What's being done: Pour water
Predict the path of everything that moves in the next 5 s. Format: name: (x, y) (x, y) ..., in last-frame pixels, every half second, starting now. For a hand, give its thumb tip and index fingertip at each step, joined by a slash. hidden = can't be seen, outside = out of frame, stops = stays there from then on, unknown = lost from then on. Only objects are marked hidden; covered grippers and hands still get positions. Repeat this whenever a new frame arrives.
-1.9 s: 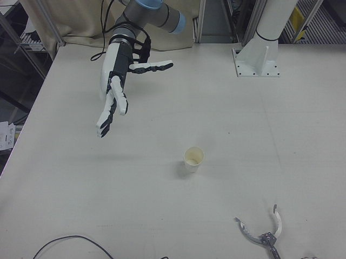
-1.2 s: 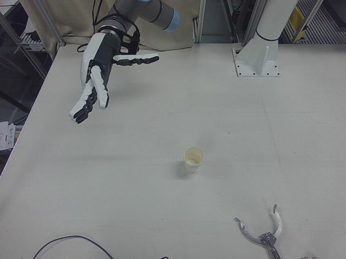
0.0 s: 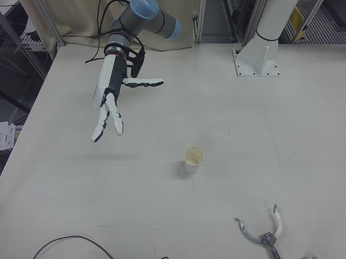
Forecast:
left robot hand: (163, 82)/(119, 134) (164, 87)/(123, 139) (164, 89)/(124, 141) (163, 92)/(123, 144) (161, 94)/(122, 146) (161, 94)/(122, 146) (161, 93)/(121, 145) (160, 91)/(119, 144) stops

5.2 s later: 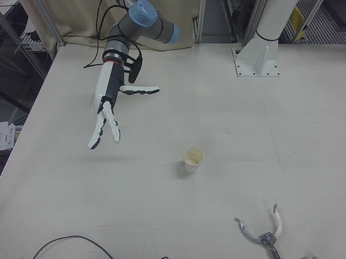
left robot hand: (159, 90)/(117, 142) (147, 123)/(102, 174) (162, 132)/(123, 180) (183, 134)/(153, 180) (198, 135)/(175, 179) (203, 134)/(182, 177) (208, 133)/(189, 175) (206, 132)/(187, 174) (197, 133)/(176, 174) (197, 135)/(176, 175) (202, 139)/(184, 175)

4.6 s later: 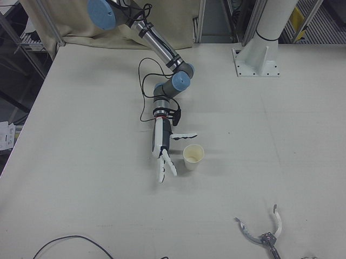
white paper cup: (193, 157) (194, 157) (195, 157) (199, 156) (205, 154) (210, 151) (213, 146) (218, 141) (225, 135) (254, 119) (282, 103)
left robot hand: (197, 135)/(176, 175) (203, 139)/(186, 175) (209, 144)/(196, 175) (215, 145)/(204, 171) (222, 144)/(210, 164) (227, 141)/(215, 159) (232, 137)/(219, 155) (238, 132)/(224, 153) (245, 126)/(233, 152) (277, 109)/(272, 129) (309, 91)/(311, 105)
right robot hand: outside outside outside outside outside outside outside outside (315, 115)/(314, 132) (303, 109)/(300, 126) (291, 102)/(287, 120)

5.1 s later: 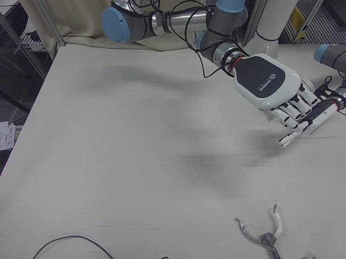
white paper cup: (286, 101) (284, 104) (282, 106) (273, 107) (247, 113) (208, 127) (185, 139) (186, 141) (190, 142) (193, 142) (193, 142)
beige mug: hidden hidden (304, 117) (320, 123) (332, 127) hidden hidden hidden hidden hidden hidden
left robot hand: (314, 89)/(316, 101) (309, 93)/(313, 106) (304, 96)/(310, 110) (296, 98)/(300, 114) (271, 107)/(265, 125) (231, 124)/(213, 144) (209, 138)/(188, 152) (208, 140)/(189, 154) (211, 140)/(194, 153) stops
right robot hand: (290, 101)/(285, 119) (294, 103)/(288, 121) (297, 105)/(291, 123) (311, 112)/(308, 131) (322, 118)/(321, 136) outside outside outside outside outside outside

